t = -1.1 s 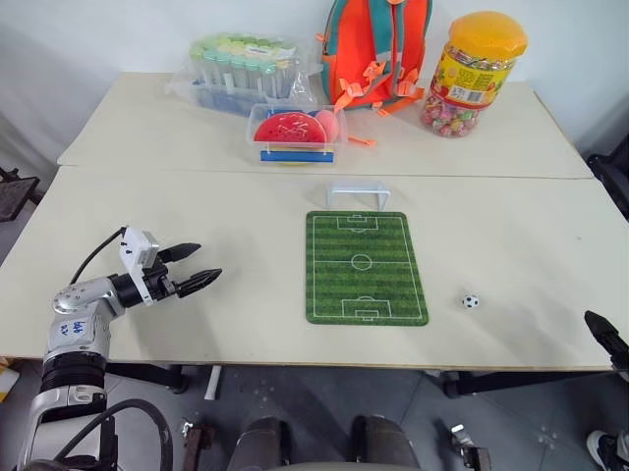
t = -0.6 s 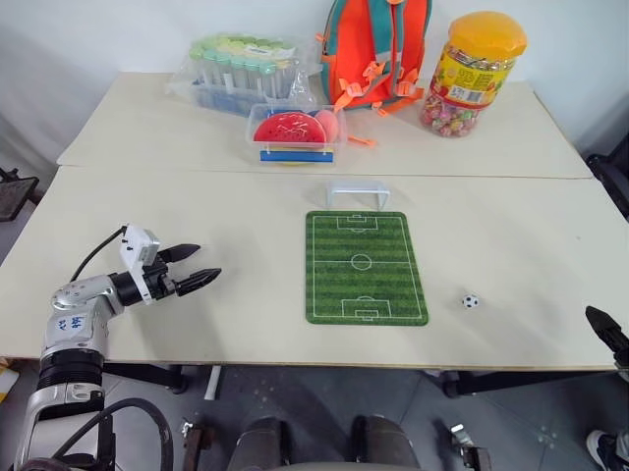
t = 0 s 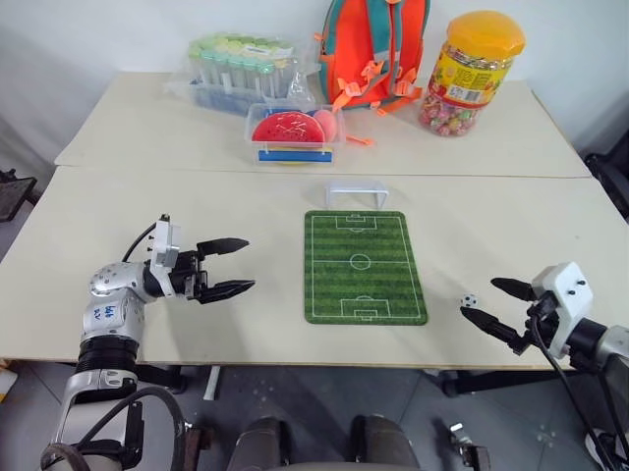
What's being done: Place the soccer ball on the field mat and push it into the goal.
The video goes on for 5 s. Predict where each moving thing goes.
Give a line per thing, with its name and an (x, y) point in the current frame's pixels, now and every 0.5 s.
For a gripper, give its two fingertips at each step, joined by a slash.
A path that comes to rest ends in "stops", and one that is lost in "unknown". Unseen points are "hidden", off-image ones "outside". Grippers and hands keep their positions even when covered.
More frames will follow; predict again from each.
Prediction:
small black and white soccer ball: (471, 301) (471, 301) (433, 305) (386, 310) (364, 312) (364, 310) (365, 315) (363, 314) (362, 313) (362, 291) (367, 214)
left gripper: (255, 282)/(250, 242) (255, 293)/(250, 253) (259, 303)/(254, 261) (261, 314)/(258, 270) (262, 319)/(259, 274) (262, 318)/(258, 274) (265, 317)/(260, 272) (266, 315)/(262, 271) (267, 315)/(263, 270) (267, 312)/(264, 267) (256, 290)/(250, 246)
right gripper: (460, 308)/(490, 281) (455, 309)/(475, 289) (423, 311)/(430, 296) (378, 318)/(381, 301) (358, 321)/(359, 303) (358, 319)/(360, 300) (356, 327)/(358, 299) (354, 326)/(356, 306) (352, 326)/(354, 314) (362, 294)/(364, 289) (424, 216)/(428, 207)

